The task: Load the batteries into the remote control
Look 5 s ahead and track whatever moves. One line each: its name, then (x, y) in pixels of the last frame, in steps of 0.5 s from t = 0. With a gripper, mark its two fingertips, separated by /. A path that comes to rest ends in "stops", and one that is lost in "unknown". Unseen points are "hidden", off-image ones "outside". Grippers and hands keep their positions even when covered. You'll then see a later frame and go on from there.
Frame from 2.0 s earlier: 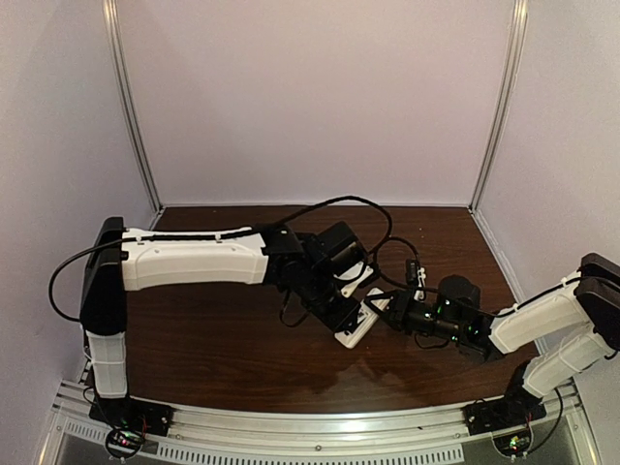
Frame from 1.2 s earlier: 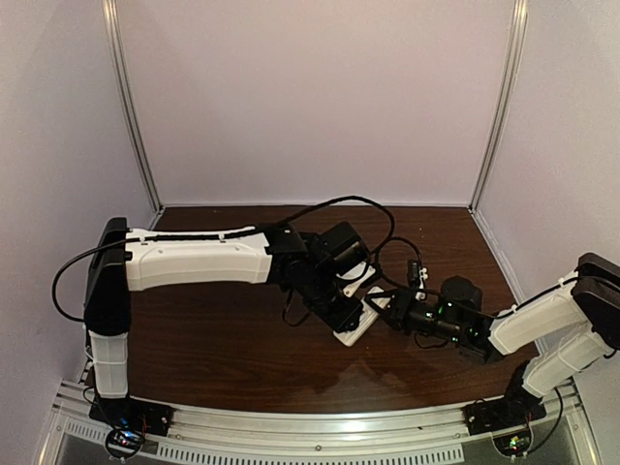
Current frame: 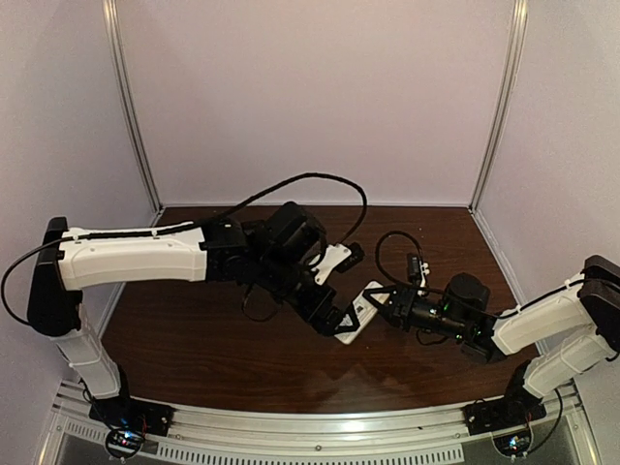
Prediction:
white remote control: (360, 312) (356, 311) (355, 309) (351, 314) (352, 316) (357, 314) (360, 315) (361, 290) (364, 288) (368, 285) (359, 273)
robot's left gripper: (331, 304)/(358, 328) (326, 304)/(347, 321) (330, 309)/(348, 323) (333, 311)/(347, 323) (334, 314)/(346, 325) (335, 320)/(346, 332) (334, 323)/(347, 337) (318, 286)/(341, 313) (335, 285)/(364, 316) (347, 291)/(368, 311) (334, 292)/(349, 307)
robot's right gripper: (364, 293)/(365, 297) (361, 291)/(361, 295) (360, 288)/(360, 292) (356, 294)/(356, 298) (356, 295)/(356, 299) (360, 292)/(360, 296) (362, 295)/(362, 299) (364, 264)/(364, 267) (367, 268)/(369, 271) (369, 267)/(371, 270) (375, 246)/(381, 254)

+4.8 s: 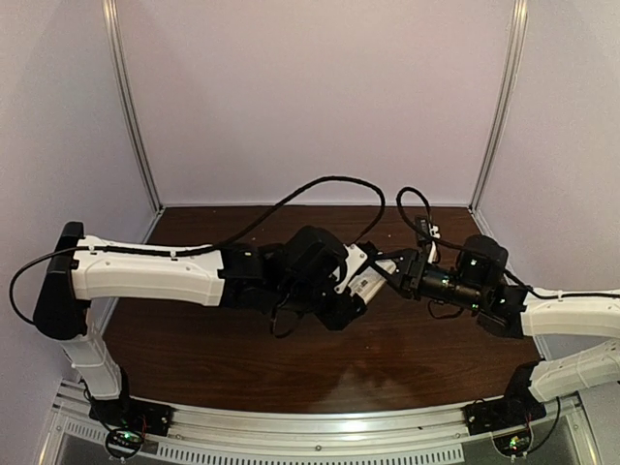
white remote control: (369, 284) (354, 264) (365, 260) (362, 264) (353, 275) (343, 311) (337, 341) (332, 357) stops
robot's left gripper: (347, 293)/(364, 309) (346, 277)/(356, 293) (360, 277)/(364, 294) (357, 277)/(363, 300) (285, 246)/(302, 265) (216, 260)/(246, 258) (210, 273)/(242, 271) (205, 282)/(238, 279) (205, 287)/(238, 285) (211, 279)/(244, 279) (246, 221)/(278, 225)
robot's right gripper: (368, 260)/(373, 268) (381, 248)/(381, 246) (378, 245)/(369, 236) (369, 249)/(363, 241) (355, 253)/(358, 248) (330, 302)/(344, 295) (319, 345)/(333, 331) (312, 356)/(325, 341) (311, 361)/(324, 344) (297, 360)/(319, 337) (334, 270)/(364, 261)

